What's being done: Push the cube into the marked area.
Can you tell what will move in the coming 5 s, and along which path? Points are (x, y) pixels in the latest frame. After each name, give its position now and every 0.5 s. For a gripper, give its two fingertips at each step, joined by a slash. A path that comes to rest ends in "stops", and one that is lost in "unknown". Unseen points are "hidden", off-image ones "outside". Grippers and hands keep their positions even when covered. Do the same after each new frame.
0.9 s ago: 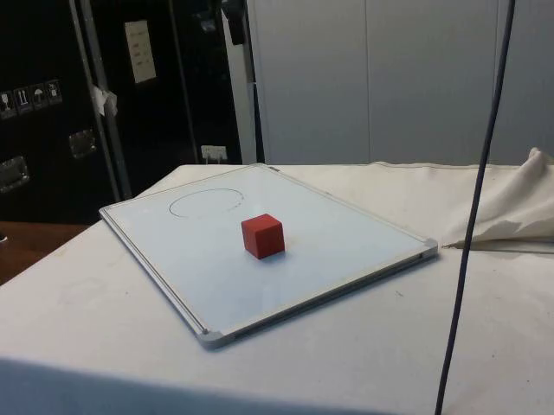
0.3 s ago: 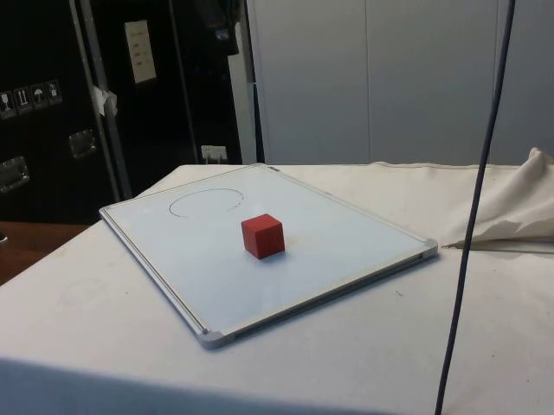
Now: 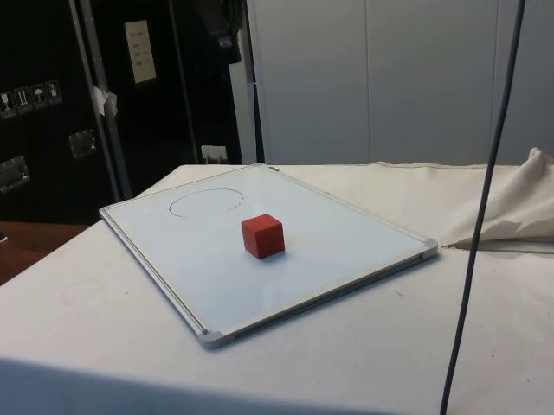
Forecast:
red cube: (263, 236) (263, 236) (263, 236) (263, 236) (263, 236) (263, 236) (263, 236) (262, 235) (260, 234) (259, 233) (252, 232)
robot gripper: (233, 62)/(235, 61) (239, 86)/(241, 85) (260, 123)/(262, 121) (262, 163)/(264, 161) (263, 203)/(265, 201) (270, 234)/(271, 230) (278, 245)/(279, 241) (278, 246)/(280, 242) (275, 246)/(276, 243) (271, 246)/(274, 243) (261, 246)/(263, 243)

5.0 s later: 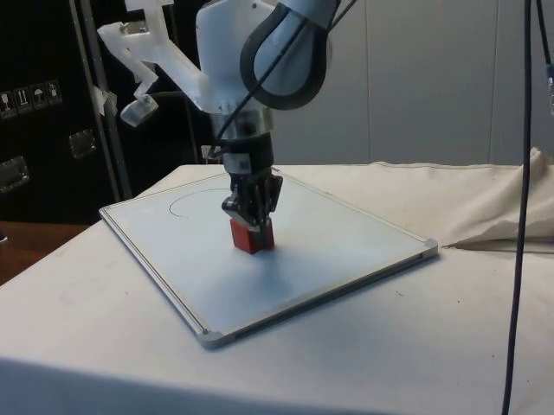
red cube: (252, 232) (244, 228) (236, 225) (227, 224) (221, 220) (218, 212) (213, 206) (213, 201) (211, 198) (209, 195) (208, 193)
robot gripper: (261, 246)/(263, 243) (252, 244)/(255, 241) (242, 241)/(246, 239) (228, 241)/(232, 239) (221, 238)/(224, 236) (219, 228)/(222, 226) (211, 219)/(215, 217) (211, 211)/(215, 210) (207, 200)/(210, 199) (203, 189)/(206, 188) (199, 180)/(203, 179)

